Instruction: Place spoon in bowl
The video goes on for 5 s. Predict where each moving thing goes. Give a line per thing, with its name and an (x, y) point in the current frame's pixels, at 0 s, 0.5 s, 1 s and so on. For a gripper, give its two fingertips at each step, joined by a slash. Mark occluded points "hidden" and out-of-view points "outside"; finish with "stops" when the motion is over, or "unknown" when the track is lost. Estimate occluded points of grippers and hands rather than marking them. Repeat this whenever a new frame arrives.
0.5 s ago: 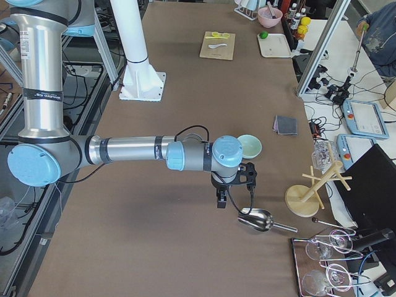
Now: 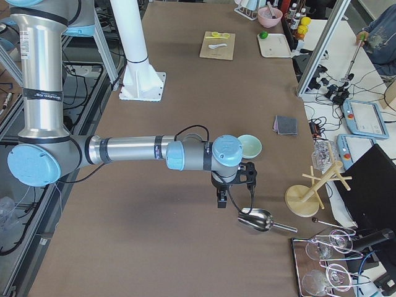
light green bowl: (249, 146) (249, 146) (249, 146) (249, 146) (249, 146) (249, 146) (248, 143) (247, 135) (239, 120) (226, 102) (214, 84)
robot's left gripper: outside outside outside outside outside outside outside outside (223, 9)/(224, 13) (222, 23)/(225, 27) (218, 34)/(221, 37)
robot's right gripper: (220, 181)/(220, 203) (220, 181)/(221, 203) (220, 179)/(221, 201) (222, 170)/(224, 191) (239, 151)/(239, 169) (247, 149)/(246, 164) (244, 150)/(244, 162) (244, 152)/(244, 153) (240, 113)/(239, 113) (221, 93)/(220, 93) (211, 91)/(211, 91)

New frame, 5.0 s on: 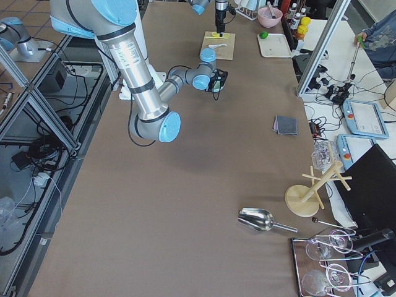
white spoon: (217, 46) (217, 46) (217, 46) hidden hidden hidden hidden (217, 80) stops
robot's left gripper: (218, 34)/(221, 38) (217, 41)/(219, 44) (219, 45)/(221, 48) (220, 47)/(221, 47) (221, 57)/(221, 58) (216, 73)/(217, 74) (217, 75)/(219, 79) (225, 54)/(226, 60) (229, 15)/(225, 21) outside/(217, 1) outside
robot's right gripper: (211, 91)/(211, 91) (210, 84)/(209, 88) (212, 77)/(207, 88) (214, 77)/(209, 89) (219, 89)/(216, 102) (221, 101)/(218, 115) (218, 105)/(214, 120) (218, 118)/(216, 133) (211, 148)/(211, 165) (201, 174)/(203, 195) (195, 180)/(197, 201)

